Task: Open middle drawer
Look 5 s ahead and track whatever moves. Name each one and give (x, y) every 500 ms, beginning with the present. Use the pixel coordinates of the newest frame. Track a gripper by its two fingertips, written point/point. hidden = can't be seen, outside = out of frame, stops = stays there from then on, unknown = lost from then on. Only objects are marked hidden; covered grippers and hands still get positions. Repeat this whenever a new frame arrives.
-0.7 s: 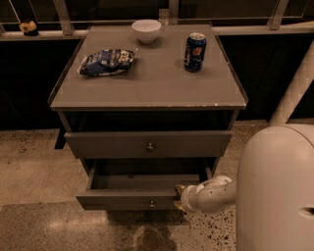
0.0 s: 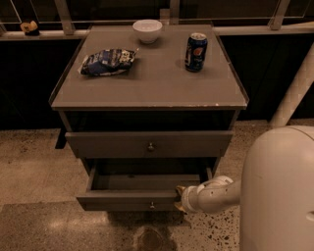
gray drawer with metal knob: (149, 180) (149, 182) (149, 183) (149, 184) (148, 184) (149, 185) (149, 186) (149, 187) (149, 188) stops
robot gripper: (177, 187)/(175, 203) (177, 188)/(175, 205) (177, 190)/(175, 206) (176, 191)/(175, 207) (176, 191)/(174, 208) (177, 192)/(175, 209) (177, 193)/(175, 210) (177, 194)/(175, 211) (178, 195)/(176, 212) stops

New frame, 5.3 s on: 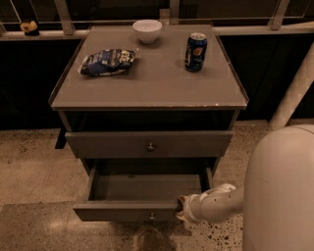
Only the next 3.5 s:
robot gripper: (179, 198)/(176, 215) (179, 199)/(176, 216) (179, 201)/(176, 219) (179, 203)/(176, 221) (180, 204)/(177, 222) (180, 204)/(177, 222) (182, 199)/(177, 234) (184, 193)/(178, 247)

